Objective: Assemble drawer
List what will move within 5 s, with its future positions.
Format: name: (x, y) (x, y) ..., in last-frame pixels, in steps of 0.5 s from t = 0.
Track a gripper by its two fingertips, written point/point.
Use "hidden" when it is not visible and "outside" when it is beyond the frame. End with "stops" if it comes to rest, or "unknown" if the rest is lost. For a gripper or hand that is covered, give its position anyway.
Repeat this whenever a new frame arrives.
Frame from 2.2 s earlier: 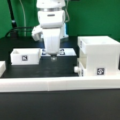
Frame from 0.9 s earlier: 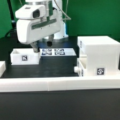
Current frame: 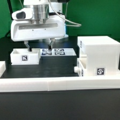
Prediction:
white drawer with knob: (25, 56) (25, 56) (25, 56) (26, 56) (28, 57) (30, 56) (35, 54) (41, 53) (45, 54) (49, 55) (51, 55)
gripper: (31, 51)/(48, 49) (31, 51)/(48, 50) (32, 57)/(48, 56) (32, 58)/(47, 57) (38, 58)/(41, 57) (39, 58)/(40, 57) (47, 51)/(48, 51) (47, 52)/(47, 52) (47, 52)/(48, 51) (47, 52)/(47, 52) (49, 54)/(49, 53)

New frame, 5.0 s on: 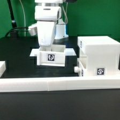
white drawer with knob: (51, 55) (63, 56) (64, 56) (68, 56) (68, 56) (69, 56) (70, 57) stops
gripper: (49, 54)/(49, 53) (57, 54)/(57, 53) (58, 55)/(58, 54) (61, 54)/(61, 54) (62, 54)/(62, 54) (62, 54)/(62, 54) (63, 55)/(63, 55) stops

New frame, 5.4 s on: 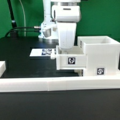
white drawer with knob: (70, 58) (70, 58) (70, 58) (70, 58) (72, 58) (76, 57) stops
gripper: (63, 56)/(63, 55) (63, 56)/(63, 55) (63, 56)/(63, 55) (63, 56)/(62, 55) (63, 56)/(63, 56) (68, 55)/(68, 55) (68, 56)/(67, 55) (70, 58)/(67, 52) (62, 46)/(59, 40) (53, 45)/(52, 40) (54, 53)/(51, 47)

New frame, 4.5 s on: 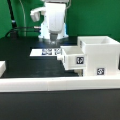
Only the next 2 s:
white drawer with knob: (77, 58) (77, 58) (77, 58) (83, 58) (87, 57)
gripper: (53, 45)/(52, 40) (54, 53)/(51, 47) (45, 54)/(43, 47) (53, 58)/(50, 50) (66, 58)/(64, 50)

